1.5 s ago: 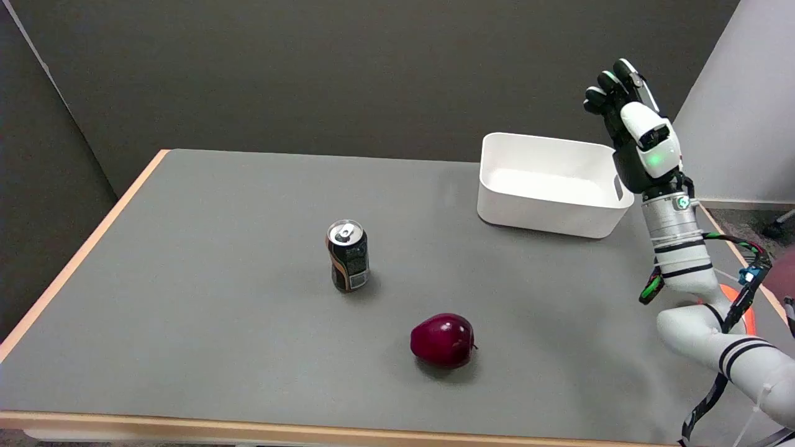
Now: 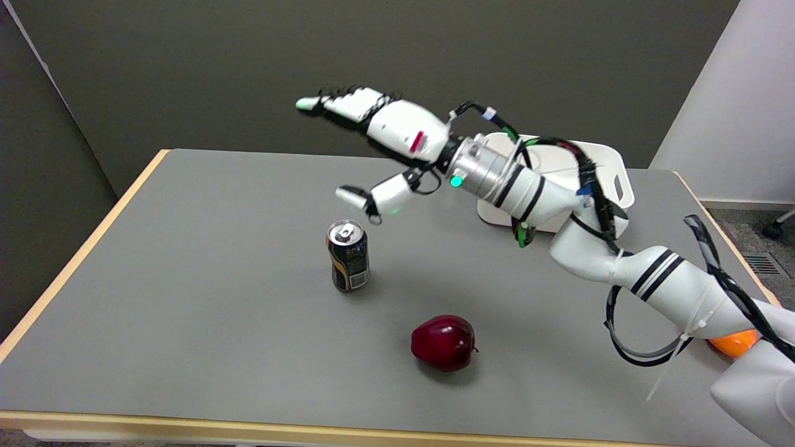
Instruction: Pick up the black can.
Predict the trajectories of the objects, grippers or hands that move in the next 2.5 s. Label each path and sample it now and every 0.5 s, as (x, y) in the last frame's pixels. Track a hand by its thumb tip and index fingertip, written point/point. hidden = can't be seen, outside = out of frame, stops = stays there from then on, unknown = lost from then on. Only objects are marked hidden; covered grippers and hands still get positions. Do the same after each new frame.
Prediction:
five-fingered robot hand: (340, 192)/(299, 104) (332, 236)/(286, 153) (332, 253)/(287, 178) (334, 264)/(291, 196) (339, 268)/(316, 223) (342, 274)/(328, 227)

